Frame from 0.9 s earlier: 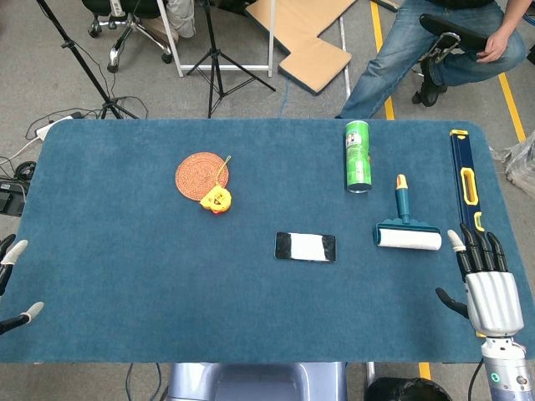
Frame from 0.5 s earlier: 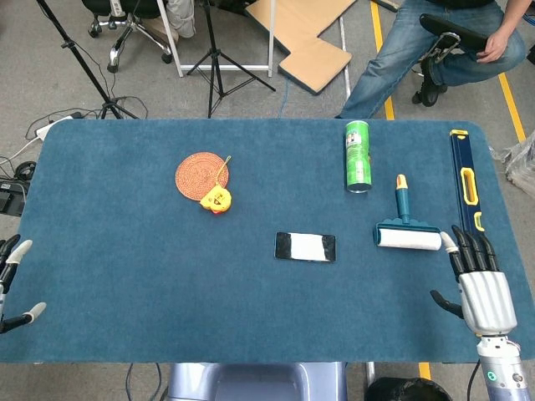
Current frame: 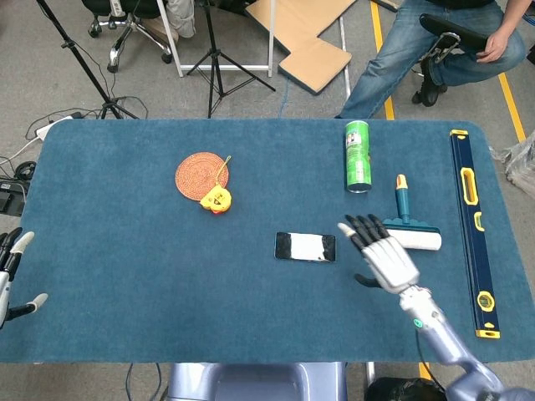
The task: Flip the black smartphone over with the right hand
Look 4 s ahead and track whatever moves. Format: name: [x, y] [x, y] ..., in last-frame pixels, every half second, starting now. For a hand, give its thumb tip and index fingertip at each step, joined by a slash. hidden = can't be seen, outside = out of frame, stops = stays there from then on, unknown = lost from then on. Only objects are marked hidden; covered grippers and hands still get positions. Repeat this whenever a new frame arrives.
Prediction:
black smartphone with light blue back: [305, 247] [305, 247] [305, 247] [306, 246] [305, 243] [300, 253] [297, 259] stops
right robot hand: [356, 277]/[340, 225] [306, 262]/[283, 227] [311, 262]/[287, 231] [315, 261]/[291, 233] [316, 257]/[293, 233] [312, 265]/[292, 245] [314, 260]/[300, 239] [320, 247]/[308, 212] [323, 245]/[307, 194]

